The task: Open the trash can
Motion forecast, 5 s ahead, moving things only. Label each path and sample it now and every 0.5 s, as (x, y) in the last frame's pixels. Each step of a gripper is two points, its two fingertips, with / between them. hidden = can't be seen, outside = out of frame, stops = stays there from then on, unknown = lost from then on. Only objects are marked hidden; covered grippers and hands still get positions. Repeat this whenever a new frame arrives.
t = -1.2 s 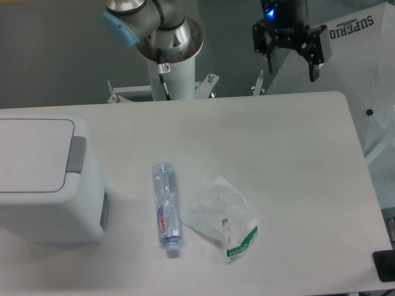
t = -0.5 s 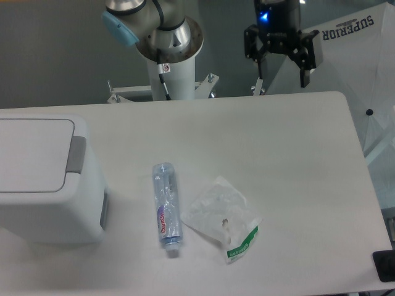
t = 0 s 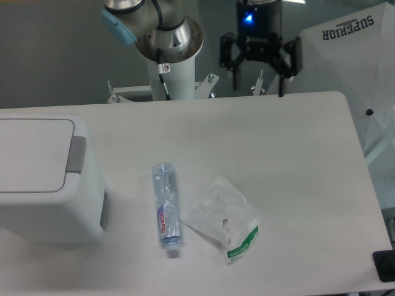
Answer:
gripper: (283, 94)/(241, 88) (254, 116)/(211, 107) (246, 115)/(203, 106) (221, 119)/(174, 114) (170, 155)/(122, 146) (142, 166)/(94, 156) (128, 169)/(81, 158) (124, 170)/(77, 159) (125, 171)/(78, 159) (125, 171)/(79, 160) (122, 166)/(72, 154)

